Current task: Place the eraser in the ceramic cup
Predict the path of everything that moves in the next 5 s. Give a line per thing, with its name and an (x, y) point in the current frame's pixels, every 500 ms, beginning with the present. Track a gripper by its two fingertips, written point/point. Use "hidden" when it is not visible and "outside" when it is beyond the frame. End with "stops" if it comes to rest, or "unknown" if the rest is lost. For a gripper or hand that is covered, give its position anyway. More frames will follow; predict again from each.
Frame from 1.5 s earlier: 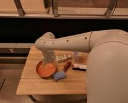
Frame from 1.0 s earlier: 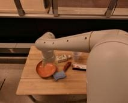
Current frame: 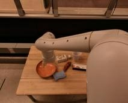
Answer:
robot's right gripper: (44, 68)/(57, 66) (44, 68)/(57, 66) (42, 67)/(55, 63) (46, 63)/(55, 55) (54, 55)/(60, 46) (65, 61)/(72, 53) (73, 63)/(80, 56) (74, 64)/(80, 58) (75, 65)/(80, 59) (75, 64)/(80, 56) (76, 67)/(81, 59)

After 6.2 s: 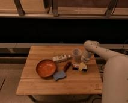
black and white board eraser: (80, 67) (80, 68) (80, 68) (80, 68) (80, 68) (81, 70) (80, 66) (76, 56) (75, 42) (73, 35) (73, 36)
translucent white cup: (77, 55) (76, 55) (75, 54) (74, 54) stops
robot's right gripper: (79, 70)/(81, 64) (79, 72)/(80, 66) (75, 71)/(75, 65) (73, 71)/(73, 65) (74, 71)/(74, 67) (75, 70)/(75, 69) (75, 65)/(75, 65) (71, 54)/(71, 54) (69, 38)/(70, 37) (68, 33)/(68, 32) (68, 32)/(68, 32)

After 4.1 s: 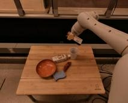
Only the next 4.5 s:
black and white board eraser: (75, 39) (73, 35) (73, 36) (76, 40) (73, 43) (72, 45) (72, 45) (72, 45) (73, 45) (73, 46)
robot's right gripper: (69, 36)/(69, 36) (68, 32)/(68, 31) (68, 33)/(69, 32) (72, 36)/(73, 35) (69, 40)/(70, 39) (68, 39)/(69, 39) (69, 40)/(69, 40) (67, 41)/(69, 39) (66, 43)/(72, 36) (67, 44)/(73, 37)

